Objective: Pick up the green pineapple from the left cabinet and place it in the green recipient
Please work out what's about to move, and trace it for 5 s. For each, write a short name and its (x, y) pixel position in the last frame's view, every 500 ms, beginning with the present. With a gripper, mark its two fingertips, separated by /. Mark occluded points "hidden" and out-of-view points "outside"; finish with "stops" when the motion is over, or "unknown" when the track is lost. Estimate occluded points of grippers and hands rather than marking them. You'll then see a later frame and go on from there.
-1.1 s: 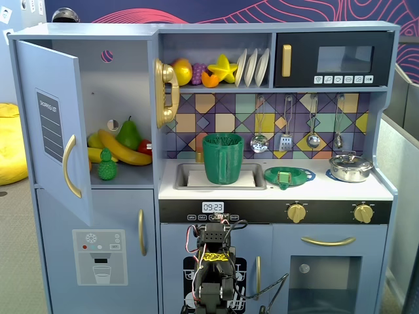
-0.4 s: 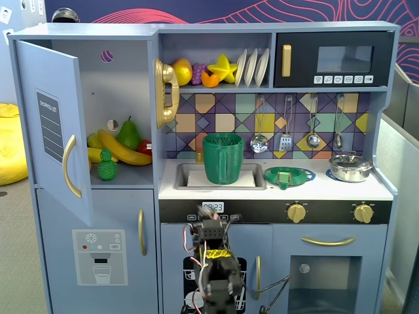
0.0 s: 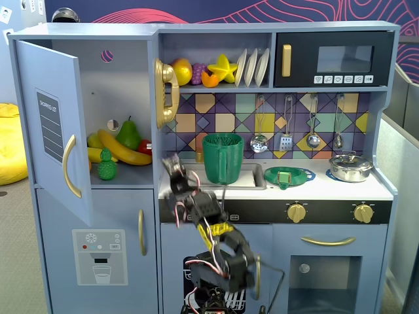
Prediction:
green toy pineapple: (107, 166) (107, 166) (107, 166) (107, 165) (108, 165) (108, 164) (112, 164) (125, 158) (153, 151) (179, 147) hidden
gripper: (174, 196)/(172, 197) (146, 169)/(133, 172) (139, 165)/(125, 169) (133, 166)/(116, 171) (127, 165)/(109, 170) (126, 167)/(108, 171) (120, 167)/(112, 169) (122, 159)/(116, 162) (143, 149)/(136, 153) (196, 143)/(188, 145) (230, 121)/(222, 122)

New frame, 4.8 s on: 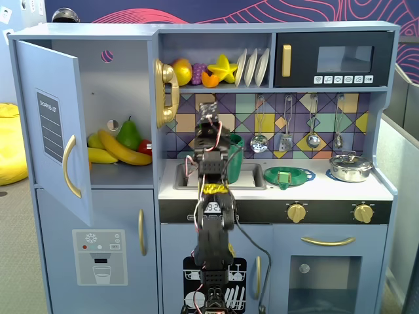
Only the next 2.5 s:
gripper: (221, 124)/(213, 125) (234, 125)/(227, 126) (238, 126)/(227, 126) (238, 126)/(224, 127) (231, 162)/(217, 163) (230, 244)/(229, 244)

